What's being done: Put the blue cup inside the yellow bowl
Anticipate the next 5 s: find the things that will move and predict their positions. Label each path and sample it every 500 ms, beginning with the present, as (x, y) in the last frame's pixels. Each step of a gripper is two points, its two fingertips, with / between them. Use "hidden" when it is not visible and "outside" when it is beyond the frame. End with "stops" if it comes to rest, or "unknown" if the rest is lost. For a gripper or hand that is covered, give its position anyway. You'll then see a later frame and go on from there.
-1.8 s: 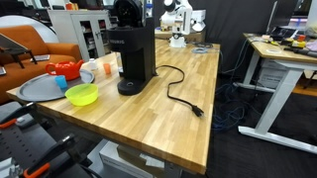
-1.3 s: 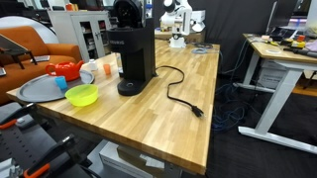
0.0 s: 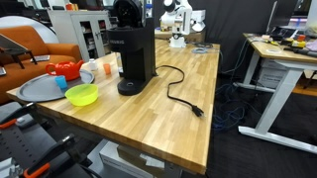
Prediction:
gripper: outside outside outside outside (11, 9)/outside (12, 9)/outside (22, 16)/outside (33, 38)/(2, 34) (33, 38)/(2, 34) (41, 41)/(12, 39) (40, 53)/(13, 49)

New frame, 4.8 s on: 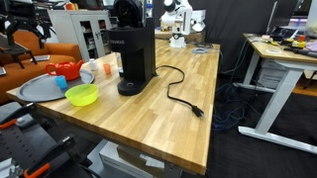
gripper: (42, 49)/(14, 46) (40, 56)/(13, 51) (36, 56)/(8, 50) (48, 63)/(24, 60) (67, 71)/(47, 69) (67, 71)/(47, 69) (66, 73)/(46, 70) (62, 78)/(42, 74) (63, 78)/(42, 74) (63, 80)/(43, 77) (67, 80)/(48, 77)

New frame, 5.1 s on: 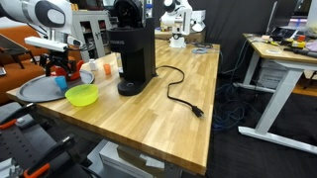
small blue cup: (61, 82) (61, 82) (61, 82) (61, 80) (65, 75) (69, 72) (73, 71) (73, 74) (71, 78) (70, 82) (70, 84)
gripper: (68, 81)/(49, 77) (69, 83)/(50, 80) (65, 84)/(53, 82) (63, 84)/(54, 82) (67, 79)/(58, 78) (73, 72)/(64, 70) (79, 72)/(70, 70) (74, 77)/(66, 75) (74, 79)/(66, 76) (73, 82)/(65, 80) (72, 87)/(64, 84)

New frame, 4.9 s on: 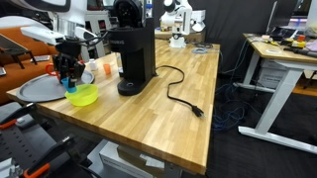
small blue cup: (69, 85) (75, 83) (78, 84) (78, 84) (79, 91) (80, 97) stops
gripper: (71, 87)/(64, 84) (77, 86)/(70, 83) (79, 86)/(73, 83) (80, 87)/(73, 83) (82, 89)/(73, 83) (84, 88)/(71, 80) (82, 84)/(69, 76) stops

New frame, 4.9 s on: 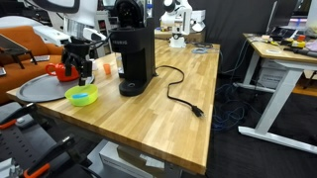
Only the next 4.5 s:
gripper: (82, 85)/(68, 77) (82, 85)/(68, 77) (82, 85)/(68, 77) (82, 85)/(68, 77) (82, 85)/(68, 77) (83, 89)/(70, 80) (86, 93)/(73, 84) (86, 97)/(73, 88) (87, 100)/(74, 91) (88, 100)/(76, 92)

